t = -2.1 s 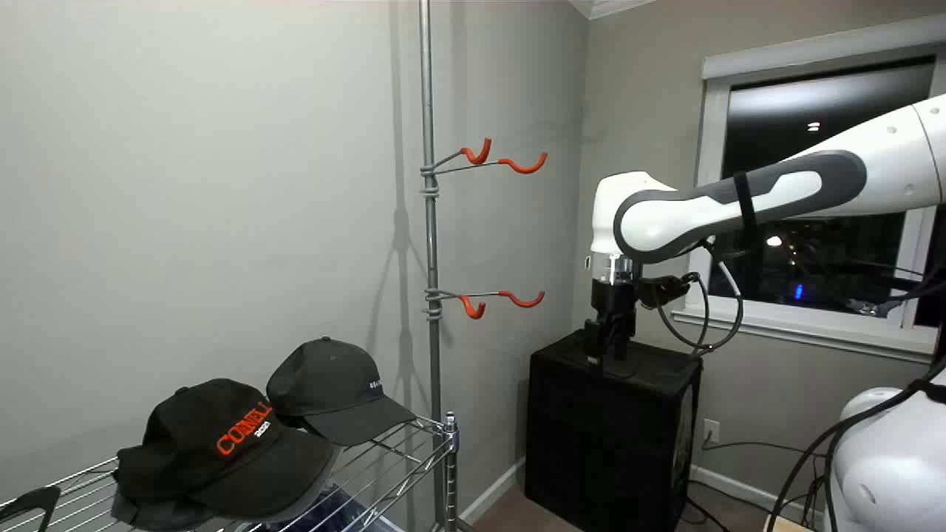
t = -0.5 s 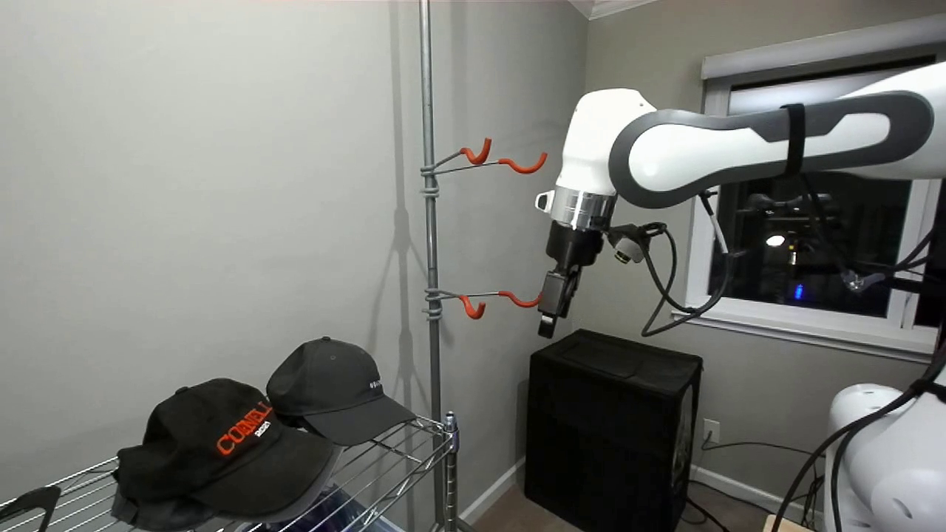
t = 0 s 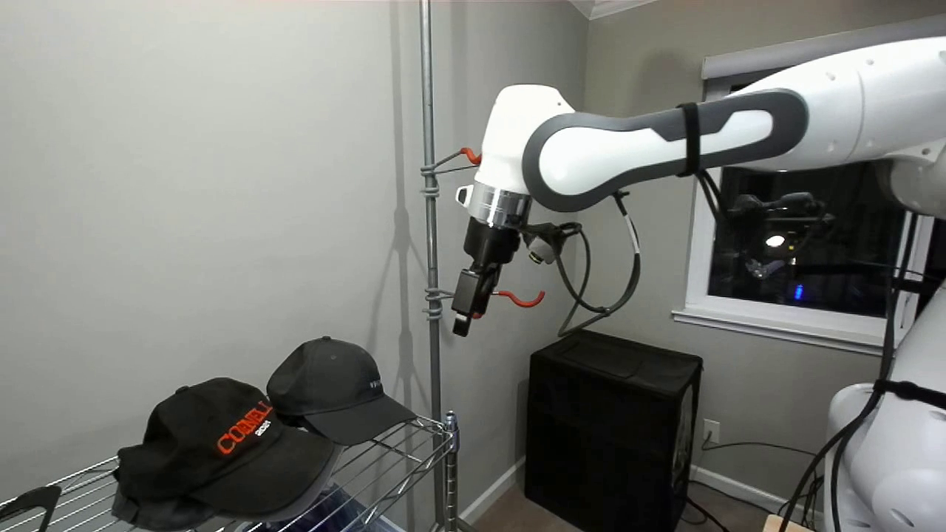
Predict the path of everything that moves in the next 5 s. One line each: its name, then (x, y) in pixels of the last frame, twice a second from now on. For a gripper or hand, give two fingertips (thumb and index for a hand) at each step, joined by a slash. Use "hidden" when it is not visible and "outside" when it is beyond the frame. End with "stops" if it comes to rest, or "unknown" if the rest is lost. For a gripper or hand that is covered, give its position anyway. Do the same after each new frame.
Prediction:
dark gray baseball cap: (336, 390) (336, 390) (336, 390) (336, 390) (336, 390) (336, 390) (336, 392) (336, 391) (337, 378) (338, 365) (350, 327)
gripper: (480, 313)/(462, 333) (447, 311)/(427, 329) (447, 311)/(426, 328) (426, 316)/(404, 333) (382, 309)/(356, 323) (352, 344)/(326, 360) (346, 351)/(325, 365) (352, 355)/(332, 374) (344, 361)/(335, 371) (341, 353)/(340, 353) (353, 298)/(352, 298)

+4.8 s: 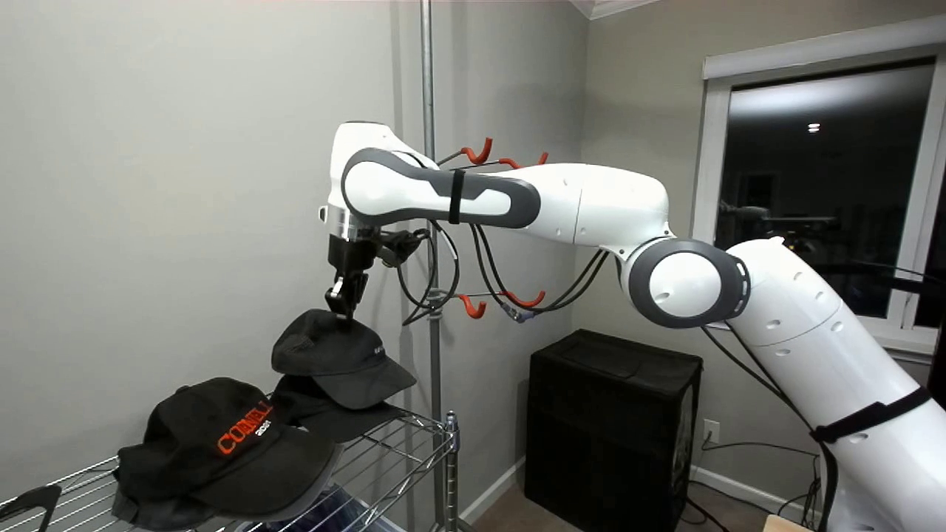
dark gray baseball cap: (338, 358) (366, 280) (400, 242) (433, 260) (455, 274) (477, 295) (491, 312) (498, 323) (470, 338) (469, 341) (474, 354)
gripper: (346, 328)/(345, 328) (369, 252)/(368, 253) (407, 205)/(406, 205) (434, 233)/(433, 234) (446, 250)/(445, 250) (473, 267)/(473, 267) (480, 286)/(479, 287) (498, 283)/(494, 288) (495, 282)/(481, 301) (457, 290)/(435, 313) (410, 308)/(387, 326)

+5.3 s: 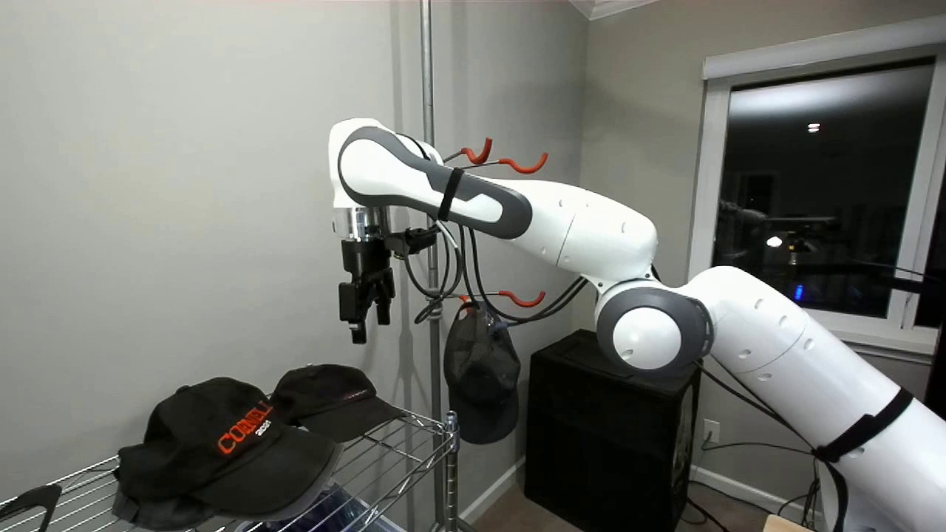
dark gray baseball cap: (482, 374) (475, 351) (479, 366) stops
black cap with small lettering: (333, 402) (333, 402) (333, 402) (332, 402) (331, 401) (330, 398) (335, 387) (348, 371) (352, 319) (384, 279) (438, 255)
gripper: (385, 325)/(362, 342) (372, 349)/(347, 367) (362, 367)/(334, 384) (360, 375)/(334, 389) (348, 380)/(336, 386) (340, 374)/(339, 374) (339, 351)/(338, 352) (343, 328)/(342, 329) (350, 273)/(349, 274) (378, 233)/(377, 234) (433, 213)/(432, 214)

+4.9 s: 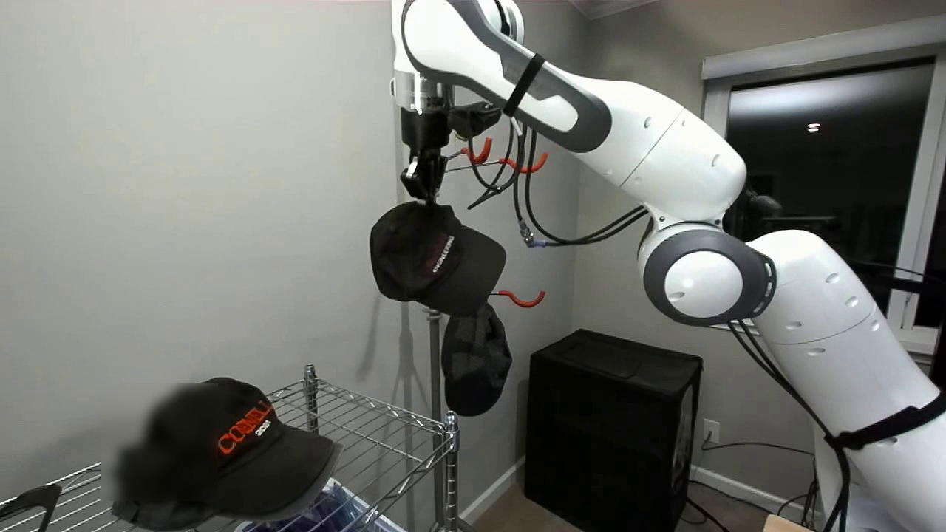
black cap with small lettering: (435, 257) (461, 238) (464, 238) (468, 225) (491, 193) (556, 167) (615, 184) (640, 192) (646, 196) (642, 202) (635, 210)
gripper: (426, 216)/(425, 217) (454, 193)/(454, 193) (457, 195)/(457, 196) (456, 194)/(455, 195) (485, 144)/(485, 144) (556, 112)/(555, 112) (607, 142)/(606, 142) (627, 149)/(627, 149) (639, 158)/(639, 158) (637, 157)/(637, 157) (629, 171)/(628, 171)

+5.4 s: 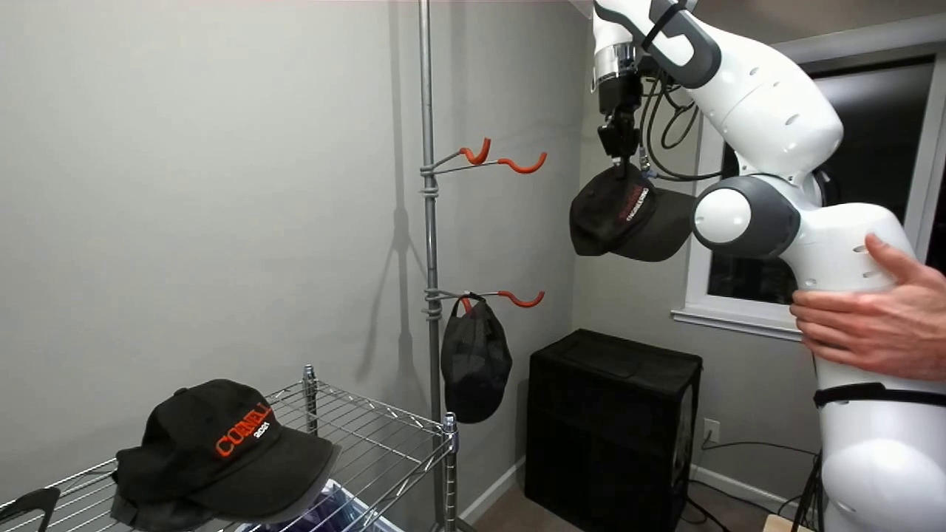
black cap with small lettering: (630, 216) (639, 217) (638, 234) (632, 258) (623, 296) (609, 289) (621, 281) (640, 314) (646, 341) (640, 338) (634, 335)
human hand: (869, 239)/(795, 297) (869, 244)/(797, 296) (864, 246)/(795, 296) (857, 248)/(790, 297) (915, 244)/(849, 294) outside outside outside outside outside outside
gripper: (622, 179)/(622, 179) (628, 174)/(627, 174) (625, 200)/(624, 200) (618, 224)/(617, 224) (617, 261)/(617, 261) (599, 259)/(598, 259) (617, 247)/(617, 247) (635, 279)/(635, 279) (644, 306)/(644, 307) (640, 297)/(639, 298) (638, 297)/(637, 297)

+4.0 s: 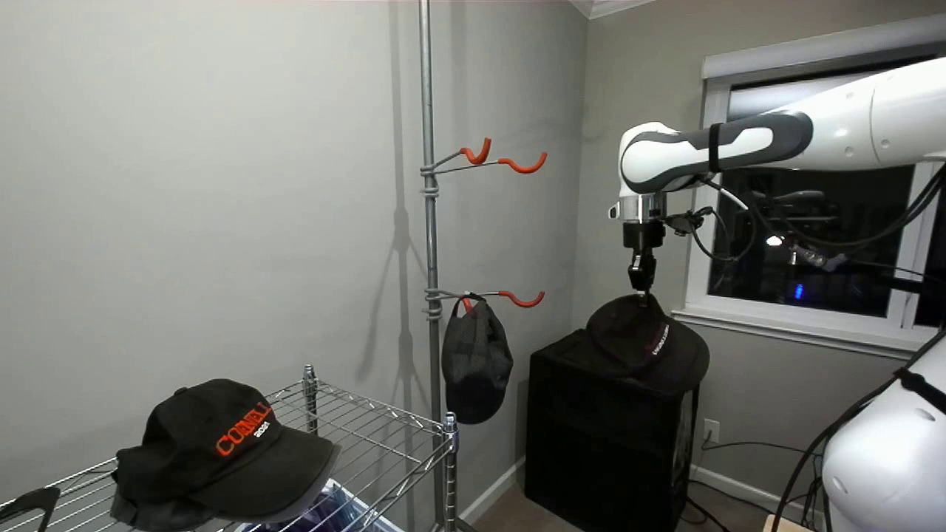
black cap with small lettering: (646, 341) (640, 338) (634, 335) (597, 343) (584, 313) (572, 299) (554, 286) (550, 272) (556, 290) (554, 310) (543, 335)
gripper: (644, 306)/(644, 307) (640, 297)/(639, 298) (638, 297)/(637, 297) (598, 312)/(598, 312) (588, 283)/(588, 283) (579, 268)/(578, 268) (559, 258)/(559, 258) (556, 238)/(556, 238) (562, 261)/(561, 261) (564, 273)/(560, 275) (571, 270)/(558, 274)

